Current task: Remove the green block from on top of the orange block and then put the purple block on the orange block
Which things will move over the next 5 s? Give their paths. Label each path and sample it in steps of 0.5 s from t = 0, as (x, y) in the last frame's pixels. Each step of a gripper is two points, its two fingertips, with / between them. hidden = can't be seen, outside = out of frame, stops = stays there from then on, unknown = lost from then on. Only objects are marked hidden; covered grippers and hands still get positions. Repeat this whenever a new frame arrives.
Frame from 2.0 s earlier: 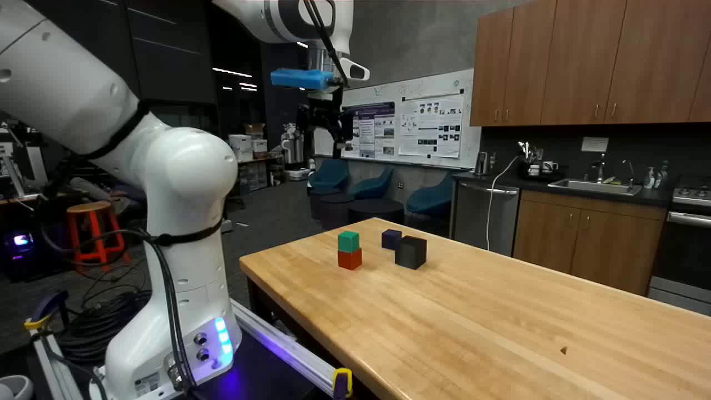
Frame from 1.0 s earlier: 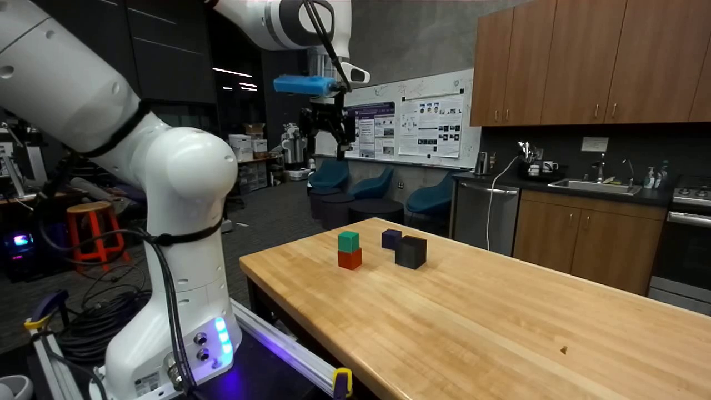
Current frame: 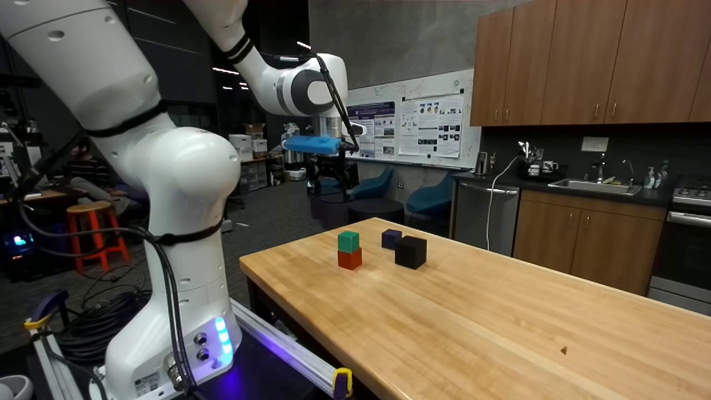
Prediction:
green block: (349, 242) (349, 242) (349, 242) (349, 242) (351, 242) (360, 246) (372, 247) (380, 248) (385, 252) (386, 256) (385, 262)
gripper: (346, 204)/(320, 198) (353, 221)/(327, 217) (357, 233)/(331, 229) (362, 241)/(336, 236) (360, 243)/(346, 241) (368, 247)/(355, 244) (381, 250)/(369, 245) (389, 252)/(378, 246) (392, 256)/(381, 250) (395, 259)/(384, 254) (393, 264)/(381, 258)

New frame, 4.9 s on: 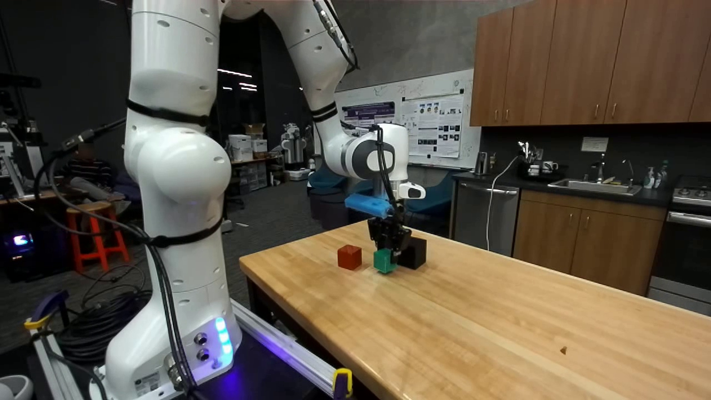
purple block: hidden (391, 239) (391, 239) (391, 239) (391, 239) (391, 239) (391, 239) (391, 239) (390, 239) (386, 234) (375, 222)
gripper: (393, 264)/(381, 258) (399, 257)/(380, 250) (395, 240)/(371, 233) (385, 223)/(361, 219) (392, 215)/(368, 212) (399, 215)/(374, 212) (402, 224)/(378, 220) (401, 237)/(377, 232) (397, 241)/(381, 238) (394, 236)/(380, 233) (382, 223)/(368, 220)

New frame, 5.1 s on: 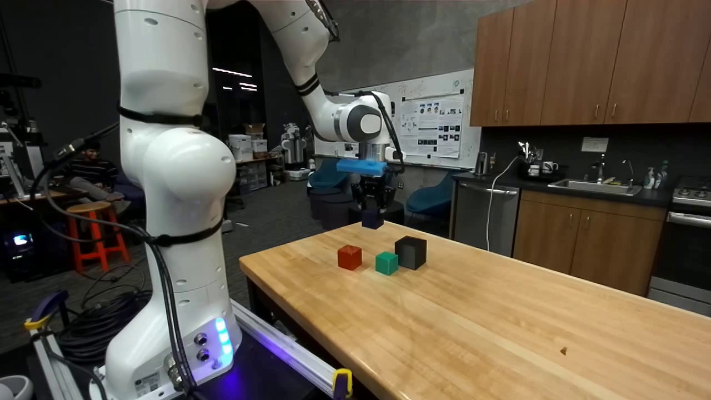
purple block: (372, 219) (355, 220) (343, 228) (340, 234) (341, 234) (340, 234) (342, 236) stops
gripper: (379, 221)/(365, 217) (362, 223)/(347, 219) (350, 231)/(335, 227) (347, 236)/(331, 233) (347, 236)/(332, 233) (346, 237)/(332, 233) (349, 237)/(334, 233) stops

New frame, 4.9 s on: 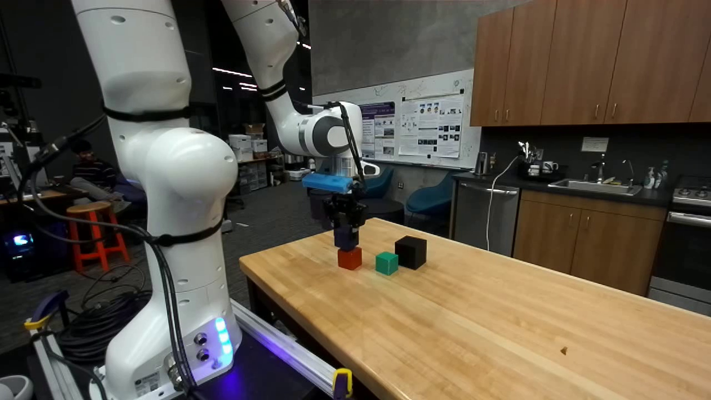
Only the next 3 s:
gripper: (352, 240)/(338, 236) (352, 241)/(338, 237) (352, 242)/(338, 239) (354, 243)/(340, 239) (359, 241)/(336, 235) (361, 226)/(336, 219) (349, 207)/(324, 199)

